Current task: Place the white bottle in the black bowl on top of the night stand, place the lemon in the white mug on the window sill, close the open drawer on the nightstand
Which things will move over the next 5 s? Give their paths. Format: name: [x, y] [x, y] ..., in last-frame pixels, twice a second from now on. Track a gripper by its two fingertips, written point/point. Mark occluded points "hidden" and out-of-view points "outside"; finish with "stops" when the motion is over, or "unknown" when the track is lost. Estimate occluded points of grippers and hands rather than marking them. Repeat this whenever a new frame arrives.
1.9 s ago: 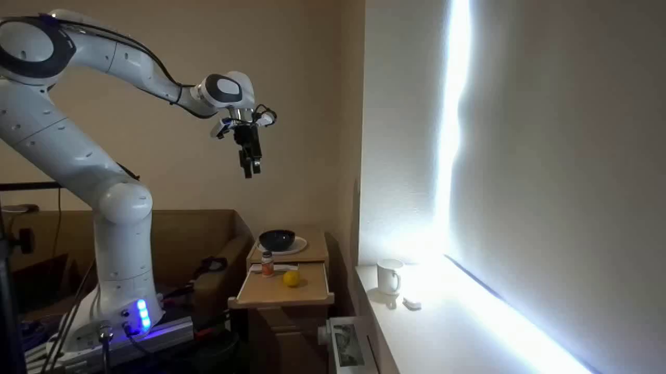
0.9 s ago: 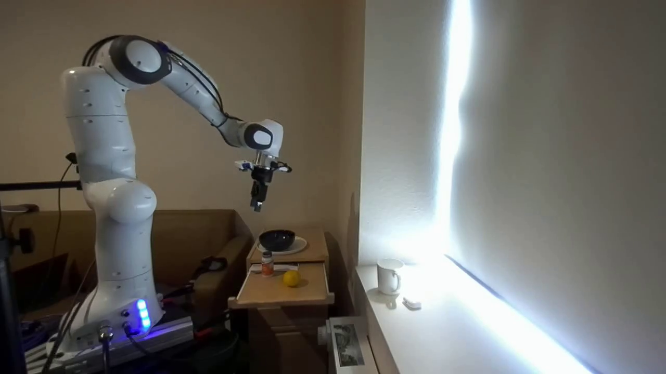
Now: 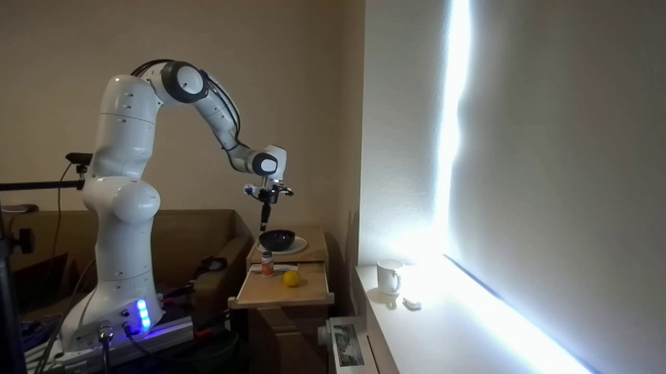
white bottle with orange label: [267, 264] [267, 264] [267, 264] [267, 264] [268, 257] [268, 250] [268, 243] [266, 235] [271, 227] [276, 218] [278, 220]
gripper: [264, 231]/[264, 226] [259, 246]/[260, 242] [267, 248]/[272, 241] [262, 260]/[268, 254] [262, 267]/[270, 261] [264, 267]/[269, 264] [268, 246]/[270, 242] [262, 225]/[263, 221] [271, 227]/[272, 223] [275, 216]/[277, 213] [278, 219]/[279, 216]

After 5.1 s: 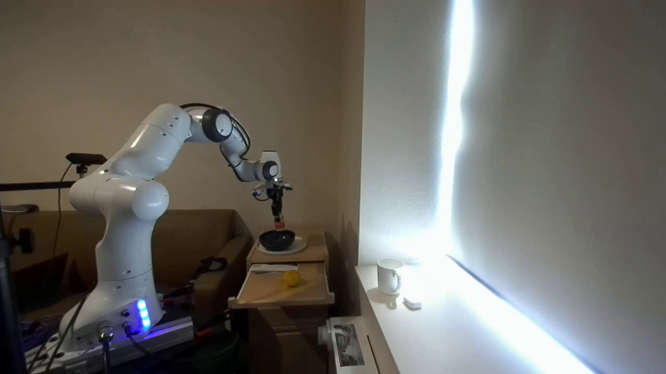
gripper: [279, 222]/[280, 218] [286, 226]/[288, 222] [285, 234]/[288, 230] [284, 237]/[287, 233] [282, 236]/[287, 230] [283, 218]/[288, 213] [273, 219]/[282, 219] [256, 246]/[271, 246] [264, 251]/[281, 252] [274, 268]/[295, 269] [277, 271]/[298, 271]

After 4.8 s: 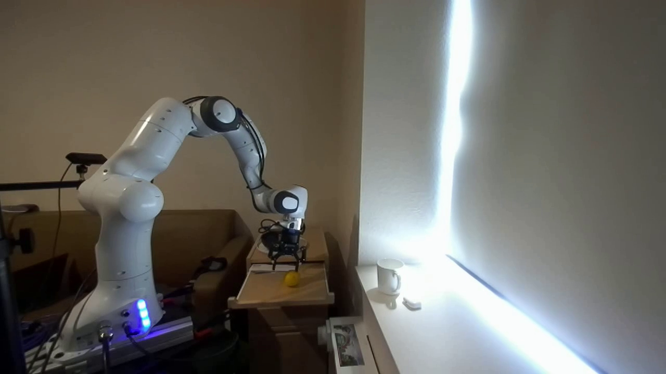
yellow lemon: [291, 278] [291, 278] [290, 278] [294, 267] [297, 256] [296, 241] [317, 231] [349, 231] [365, 237] [381, 244] [386, 251]
gripper: [275, 270]/[296, 271] [281, 277]/[301, 276] [283, 280]/[299, 279] [283, 278]/[297, 278] [288, 264]/[304, 264] [286, 237]/[302, 233] [307, 236]/[324, 233] [347, 227]/[365, 224] [355, 234]/[373, 233] [374, 244]/[390, 245] [379, 251]/[394, 252]

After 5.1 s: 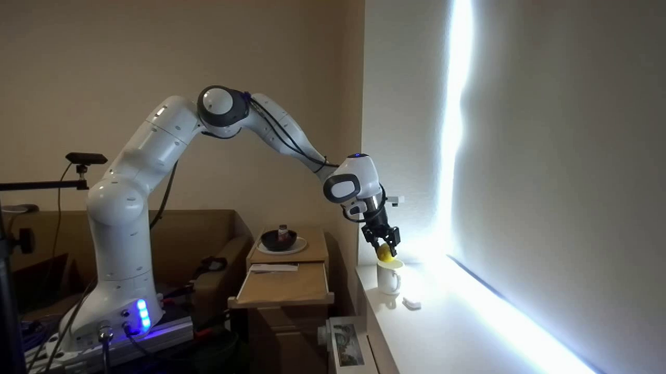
gripper: [380, 253]/[395, 255] [387, 263]/[401, 266] [387, 257]/[405, 261] [381, 243]/[400, 249] [343, 223]/[365, 232] [318, 220]/[340, 229] [307, 244]/[328, 254] [285, 270]/[302, 282] [285, 275]/[301, 288] [290, 313]/[299, 327] [292, 319]/[297, 333]

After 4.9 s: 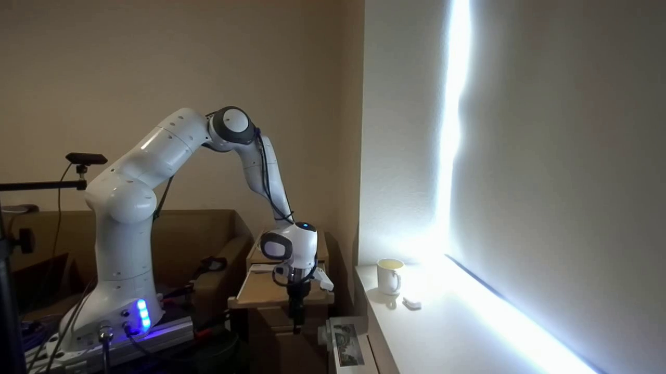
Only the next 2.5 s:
wooden drawer: [283, 287] [283, 287] [284, 281] [286, 274] [287, 269] [287, 266]
gripper: [292, 318]/[297, 333] [290, 323]/[296, 337] [292, 309]/[300, 320] [285, 289]/[297, 297] [270, 271]/[286, 274] [284, 279]/[300, 281]

